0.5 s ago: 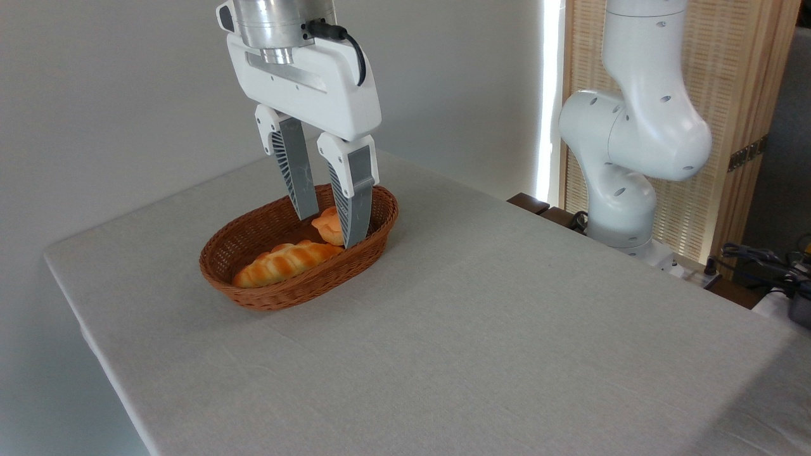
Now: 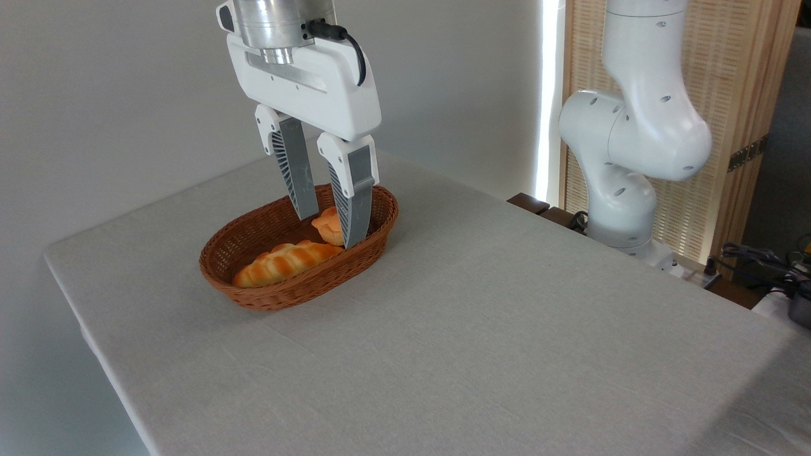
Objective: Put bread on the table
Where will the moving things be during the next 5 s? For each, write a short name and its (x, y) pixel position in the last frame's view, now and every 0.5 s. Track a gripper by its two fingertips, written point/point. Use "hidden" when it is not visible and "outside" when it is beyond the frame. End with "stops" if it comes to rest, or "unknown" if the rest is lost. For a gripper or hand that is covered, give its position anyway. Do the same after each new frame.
round orange bread bun: (340, 225) (340, 225) (340, 225) (340, 225) (341, 225) (341, 225) (337, 225) (327, 237) (313, 269) (315, 327) (316, 339)
robot gripper: (352, 244)/(308, 217) (343, 217)/(309, 190) (333, 190)/(310, 163) (337, 206)/(319, 182) (341, 223)/(328, 200) (345, 236)/(335, 216) (341, 234)/(333, 216) (330, 243)/(323, 225) (319, 277)/(309, 256) (325, 325)/(314, 306) (320, 331)/(303, 297)

